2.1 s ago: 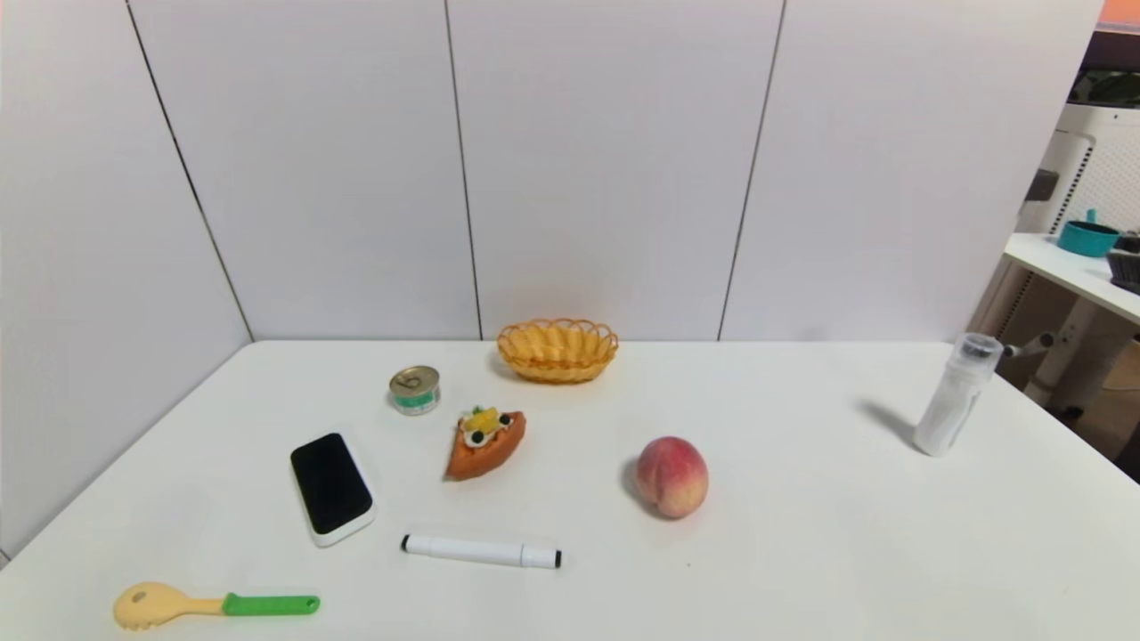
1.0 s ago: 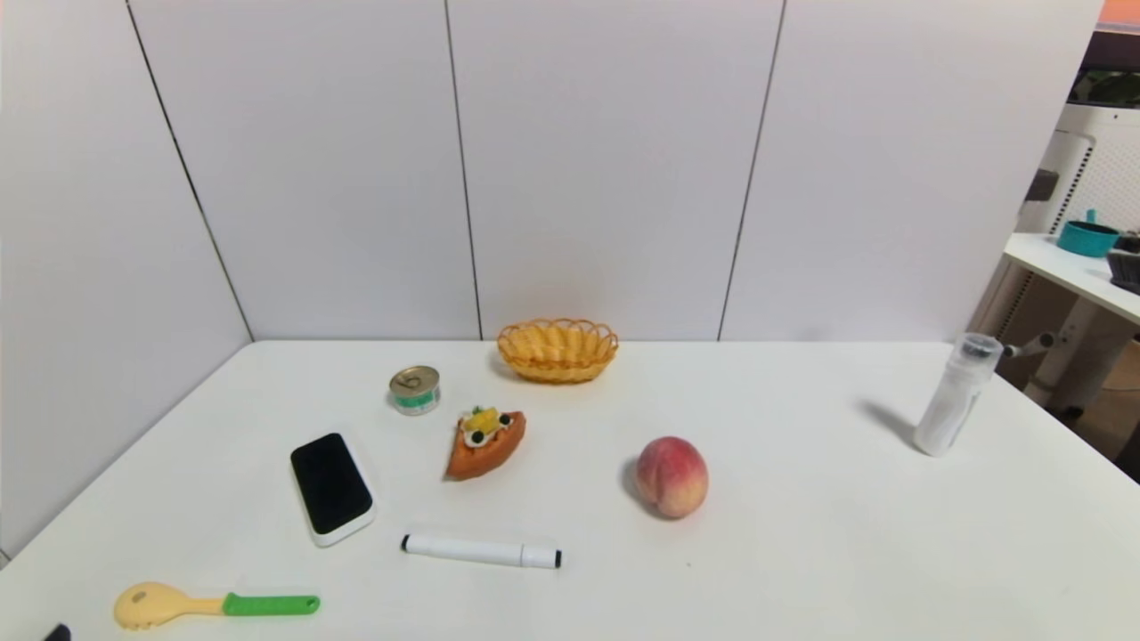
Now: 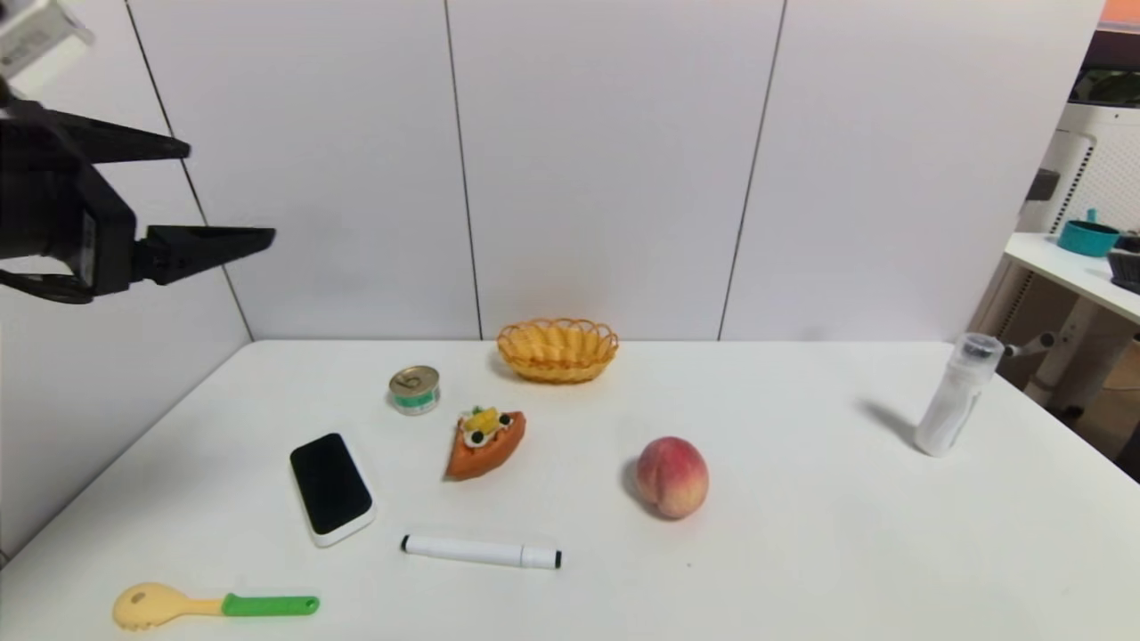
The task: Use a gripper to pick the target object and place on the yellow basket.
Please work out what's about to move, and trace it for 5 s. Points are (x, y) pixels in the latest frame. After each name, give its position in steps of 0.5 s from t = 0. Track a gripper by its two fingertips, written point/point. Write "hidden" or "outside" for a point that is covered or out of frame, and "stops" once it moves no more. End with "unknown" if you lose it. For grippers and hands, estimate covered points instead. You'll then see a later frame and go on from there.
white smartphone with black screen: (331, 488) (331, 488) (331, 488) (331, 488) (331, 488) (331, 488) (330, 488) (328, 486) (343, 451) (419, 356) (516, 305)
robot's left gripper: (161, 140)/(250, 220) (306, 274)/(307, 370) (357, 357)/(319, 448) (359, 418)/(300, 501) (351, 434)/(281, 513) (357, 451)/(286, 527) (359, 459)/(288, 534) (347, 477)/(306, 520) (350, 438)/(312, 483) (422, 331)/(403, 378) (523, 260)/(525, 301)

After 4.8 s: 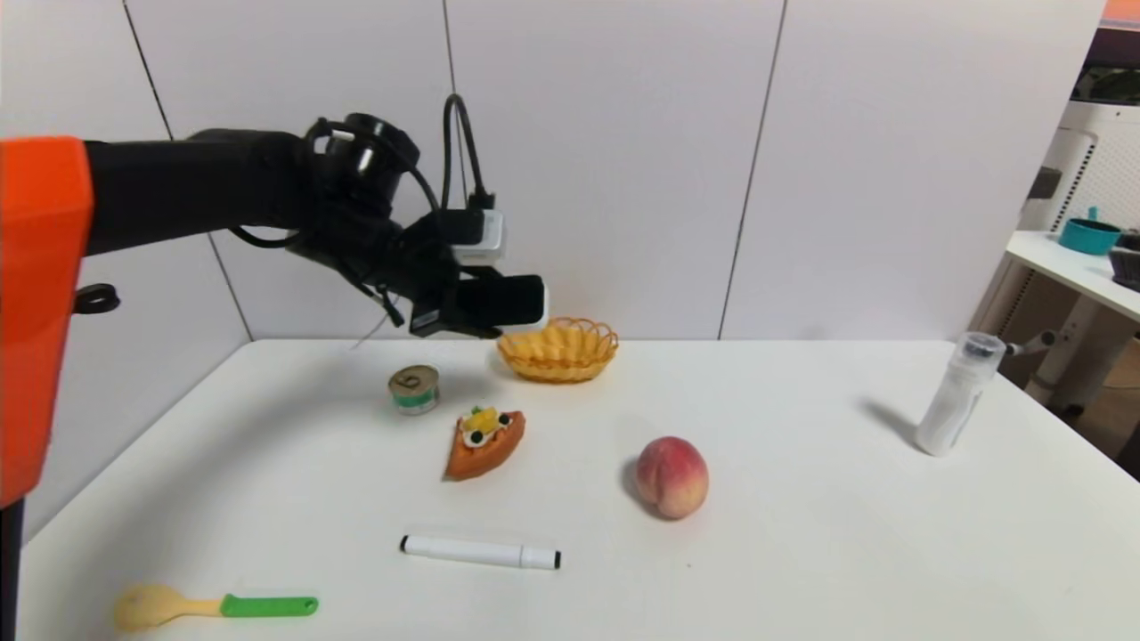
white smartphone with black screen: (497, 303) (544, 309) (549, 327) (550, 340) stops
robot's left gripper: (493, 275)/(492, 319) (541, 278)/(544, 317) (546, 288)/(551, 336) (542, 254)/(550, 314) (427, 88)/(479, 163) (162, 179)/(278, 226) outside/(122, 508) outside outside stops

